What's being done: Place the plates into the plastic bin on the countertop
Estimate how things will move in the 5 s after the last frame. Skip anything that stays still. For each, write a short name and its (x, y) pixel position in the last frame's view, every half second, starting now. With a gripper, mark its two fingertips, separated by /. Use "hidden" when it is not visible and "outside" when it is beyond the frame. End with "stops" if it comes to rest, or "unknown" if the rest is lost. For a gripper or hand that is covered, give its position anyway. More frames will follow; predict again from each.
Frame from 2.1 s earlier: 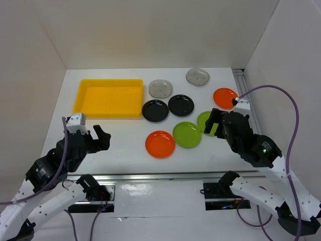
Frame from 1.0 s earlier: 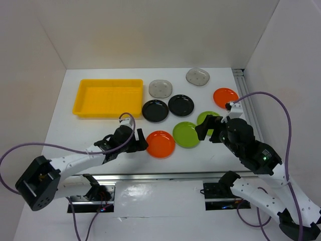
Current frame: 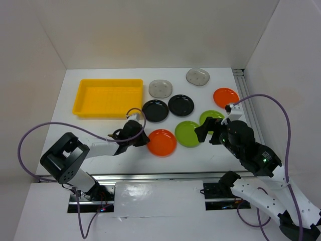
orange plate: (161, 142) (146, 123) (109, 94) (113, 95) stops
green plate: (189, 134) (189, 134) (189, 134) (189, 134) (189, 134) (189, 134) (189, 134) (189, 134) (188, 132) (158, 109) (117, 94)
robot's left gripper: (148, 140)/(149, 140) (131, 121)/(132, 121) (95, 97)/(96, 97) (101, 95)/(102, 95) (103, 104)/(113, 94) (152, 136)/(165, 133) (175, 139)/(186, 137) (174, 136)/(179, 134) (175, 135)/(175, 135) (145, 108)/(145, 108) (101, 91)/(101, 91)
robot's right gripper: (196, 129)/(213, 129) (195, 129)/(213, 129) (189, 135)/(206, 133) (188, 136)/(204, 135) (187, 135)/(204, 134) (196, 126)/(212, 126) (205, 124)/(222, 125) (206, 126)/(222, 127) (205, 127)/(221, 128) (202, 129)/(218, 130) (193, 133)/(209, 133)

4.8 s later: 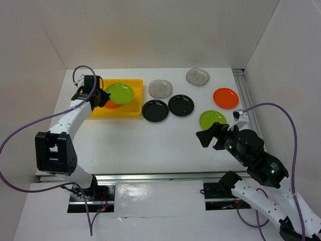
green plate: (119, 93) (113, 95) stops
green plate: (213, 123) (213, 123) (213, 123) (213, 123) (213, 123) (214, 123) (212, 123) (161, 81) (125, 89) (113, 95) (112, 95)
robot's left gripper: (109, 98)/(109, 98) (102, 98)/(102, 98) (98, 101)/(108, 89) (163, 120)/(175, 116) (194, 128)/(206, 126) (200, 124)/(206, 122) (200, 122)/(200, 122) (159, 83)/(159, 83) (103, 95)/(103, 95) (97, 106)/(104, 96) (87, 82)/(99, 70)
robot's right gripper: (197, 132)/(213, 132) (192, 133)/(207, 133) (192, 131)/(207, 131) (207, 118)/(223, 121) (222, 120)/(238, 126) (222, 122)/(237, 127) (220, 123)/(235, 127) (212, 124)/(228, 128) (197, 126)/(213, 128) (187, 129)/(203, 131) (194, 125)/(207, 132)

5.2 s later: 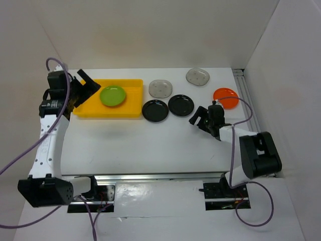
black plate: (181, 105) (181, 105) (189, 108) (174, 122) (171, 121) (154, 109) (116, 97) (111, 96) stops
black plate: (155, 111) (155, 111) (155, 111) (155, 111) (155, 111) (155, 111) (155, 111) (155, 111) (160, 112) (173, 115) (168, 109)
robot's left gripper: (87, 96)/(100, 85) (92, 114)/(106, 105) (113, 113)/(127, 108) (149, 118)/(161, 117) (157, 117)/(160, 117) (138, 103)/(138, 103) (99, 94)/(99, 94) (93, 105)/(101, 96) (98, 103)/(110, 92) (149, 103)/(164, 102) (161, 110)/(164, 110)
robot's right gripper: (190, 120)/(202, 126) (191, 108)/(193, 110) (201, 110)/(201, 110) (186, 119)/(186, 119) (184, 117)/(184, 117) (177, 115)/(188, 119) (167, 109)/(173, 111) (164, 108)/(167, 109) (175, 114)/(175, 114) (189, 114)/(189, 114) (188, 110)/(188, 110)

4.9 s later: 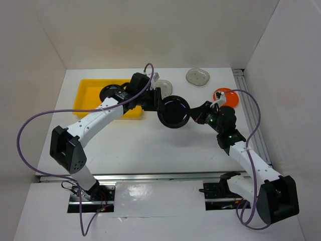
black plate: (174, 112) (142, 92) (112, 93) stops
orange plate: (226, 98) (226, 98) (226, 98) (226, 98) (226, 98) (225, 96) (219, 96) (198, 98) (183, 100) (169, 101) (114, 88)
robot's left gripper: (159, 109)/(165, 109) (131, 92)/(131, 92) (102, 96)/(102, 96) (93, 104)/(102, 93) (93, 100)/(104, 89) (90, 100)/(102, 89) (92, 99)/(104, 89) (137, 94)/(150, 90) (154, 105)/(165, 103) (161, 103)/(161, 103) (104, 93)/(104, 93)
robot's right gripper: (188, 110)/(188, 110) (192, 104)/(204, 111) (221, 125)/(231, 137) (230, 115)/(236, 128) (225, 102)/(229, 111) (226, 105)/(227, 108) (226, 106)/(226, 107) (211, 105)/(211, 105) (193, 105)/(193, 105) (185, 107)/(186, 108) (180, 115)/(191, 121)

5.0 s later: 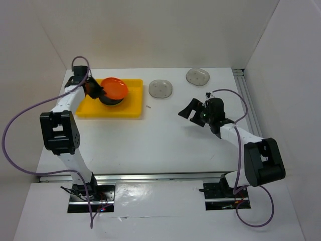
clear gray plate: (160, 89) (160, 89) (160, 89) (163, 94) (166, 103) (160, 100) (128, 96) (108, 92) (110, 93) stops
robot's left gripper: (106, 93)/(106, 93) (103, 97)/(103, 96) (94, 103)/(104, 91) (95, 95)/(106, 84) (132, 93)/(145, 87) (147, 100)/(155, 98) (127, 95)/(127, 95) (95, 94)/(95, 94) (94, 101)/(102, 91) (96, 100)/(107, 90) (113, 88)/(127, 82)
robot's right gripper: (179, 113)/(190, 119) (178, 111)/(189, 117) (172, 91)/(181, 97) (168, 93)/(168, 93) (179, 108)/(179, 108) (176, 103)/(176, 103) (183, 97)/(196, 103) (207, 100)/(218, 109) (207, 85)/(217, 93) (207, 82)/(210, 85) (205, 86)/(205, 86)

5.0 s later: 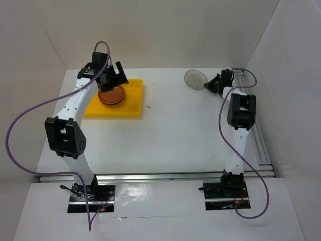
clear gray plate: (196, 79) (172, 111) (164, 97) (147, 92) (110, 81) (108, 86) (111, 80) (108, 86) (111, 92) stops
robot's left gripper: (113, 88)/(128, 82) (138, 95)/(151, 92) (153, 103)/(155, 103) (142, 93)/(142, 93) (102, 88)/(102, 88) (102, 98)/(103, 98) (108, 91)/(108, 91) (107, 96)/(107, 95) (107, 101)/(110, 90) (108, 102)/(112, 87) (101, 98)/(114, 91)
robot's right gripper: (205, 86)/(205, 86) (184, 114)/(184, 114) (176, 97)/(176, 97) (166, 98)/(174, 102) (172, 115)/(181, 119) (170, 119)/(178, 122) (171, 116)/(179, 119) (171, 118)/(179, 121) (172, 118)/(181, 121) (173, 117)/(182, 120) (172, 109)/(188, 109)

